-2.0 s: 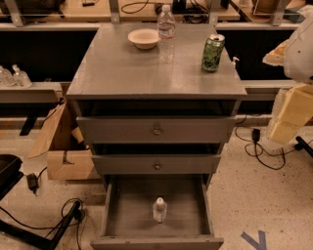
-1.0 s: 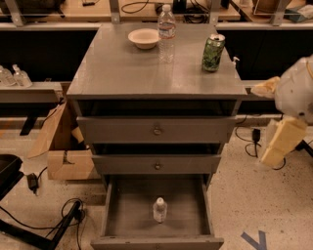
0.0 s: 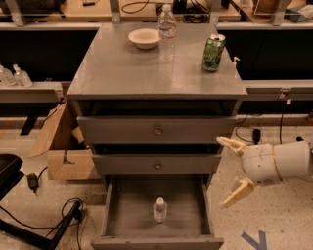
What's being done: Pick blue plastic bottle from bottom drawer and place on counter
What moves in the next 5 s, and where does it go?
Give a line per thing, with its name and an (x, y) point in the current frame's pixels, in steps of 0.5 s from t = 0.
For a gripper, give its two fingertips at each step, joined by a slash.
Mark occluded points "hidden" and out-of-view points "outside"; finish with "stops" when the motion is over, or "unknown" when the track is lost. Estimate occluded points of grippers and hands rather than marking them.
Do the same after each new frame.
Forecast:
robot gripper: (217, 139)/(222, 206) (207, 146)/(209, 209) (196, 153)/(197, 213) (185, 163)/(185, 217) (178, 171)/(178, 220) (177, 173)/(177, 221) (175, 175)/(174, 221) (175, 177)/(174, 220) (175, 178)/(174, 218) (168, 182)/(168, 219) (162, 189)/(161, 219)

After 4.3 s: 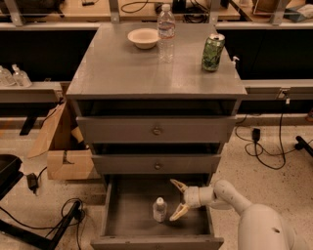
clear plastic bottle with blue-white label: (160, 210) (160, 210) (160, 209) (157, 209) (156, 204) (164, 187) (163, 179) (162, 185) (165, 183) (172, 171) (173, 160)
robot gripper: (171, 180)/(170, 219) (164, 187)/(163, 219) (157, 193)/(157, 218) (150, 198)/(150, 217) (147, 195)/(148, 210) (155, 177)/(154, 194) (155, 168)/(153, 187) (153, 171)/(150, 192) (156, 168)/(152, 190) (163, 155)/(158, 177) (163, 145)/(159, 167)

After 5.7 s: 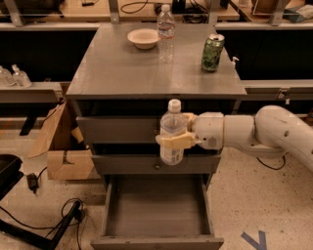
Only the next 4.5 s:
clear plastic bottle with blue-white label: (173, 134) (166, 77) (151, 53) (132, 45) (113, 38) (111, 31) (104, 47) stops
robot gripper: (162, 119)/(156, 139) (154, 62)/(146, 79) (140, 39)/(131, 54) (121, 34)/(114, 47) (103, 29)/(97, 39) (101, 22)/(94, 31) (96, 35)/(87, 46) (96, 36)/(88, 47) (96, 36)/(88, 46) (97, 35)/(86, 49)

